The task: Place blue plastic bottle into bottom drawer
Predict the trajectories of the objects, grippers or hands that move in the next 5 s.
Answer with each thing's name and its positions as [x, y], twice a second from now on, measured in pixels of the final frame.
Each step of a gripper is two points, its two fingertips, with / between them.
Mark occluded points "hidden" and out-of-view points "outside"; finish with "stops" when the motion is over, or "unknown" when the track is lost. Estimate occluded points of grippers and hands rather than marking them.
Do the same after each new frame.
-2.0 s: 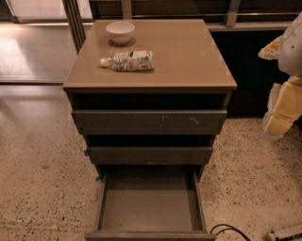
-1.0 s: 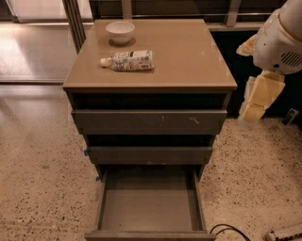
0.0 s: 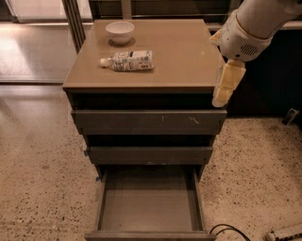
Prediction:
robot gripper: [217, 105]/[210, 39] [205, 95]/[194, 34] [193, 86]/[179, 28] [183, 79]/[166, 25] [174, 78]/[158, 26] [165, 77]/[148, 27] [154, 76]/[136, 28] [147, 79]/[129, 36] [143, 79]/[128, 42] [137, 71]/[130, 51] [134, 67]/[130, 53]

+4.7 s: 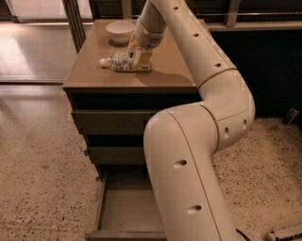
robot gripper: [134, 67]/[130, 52] [134, 66]/[130, 53] [134, 66]/[130, 53] [134, 66]/[130, 53] [136, 70]/[129, 51] [142, 77]/[127, 43] [146, 83]/[126, 38] [144, 85]/[125, 42] [143, 86]/[125, 50] [136, 79]/[126, 56] [134, 76]/[126, 58]

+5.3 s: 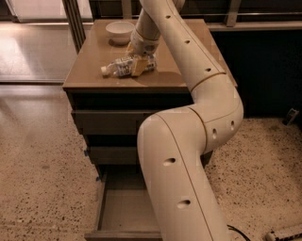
clear plastic bottle: [131, 65] [130, 57] [130, 46] [136, 56] [151, 77] [153, 82] [158, 96] [159, 113] [161, 129] [162, 146] [160, 161]
robot gripper: [134, 76]/[126, 58] [135, 68]/[124, 48] [136, 59]/[122, 37] [145, 70]/[128, 45] [161, 92]/[145, 65] [162, 96]/[146, 70] [164, 110]/[150, 83] [165, 127]/[151, 101] [167, 144]/[152, 118] [167, 160]/[153, 135] [166, 174]/[152, 151]

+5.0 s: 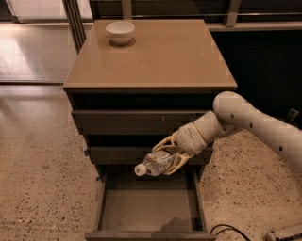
clear plastic bottle: [160, 161] [162, 178] [163, 181] [162, 183] [163, 190] [163, 198] [161, 202] [159, 202] [153, 202] [151, 207] [148, 212]
robot gripper: [166, 174]/[152, 151] [168, 189]/[155, 168] [169, 192]/[156, 171] [169, 194]/[157, 173] [169, 201]/[158, 180] [170, 208]/[159, 187] [168, 213]/[158, 192] [165, 212]/[156, 192] [159, 211]/[151, 193] [157, 216]/[148, 198] [154, 220]/[146, 203]

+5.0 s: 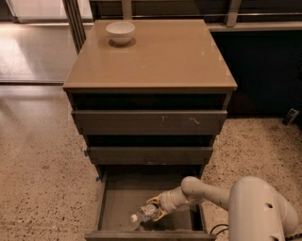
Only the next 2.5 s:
clear plastic bottle: [148, 212] [147, 215] [146, 216] [146, 216] [147, 217] [147, 219]
robot gripper: [154, 220]/[146, 203] [153, 223]/[146, 205] [151, 224]/[145, 206] [151, 224]/[145, 206] [156, 227]/[146, 201] [160, 231]/[147, 195]

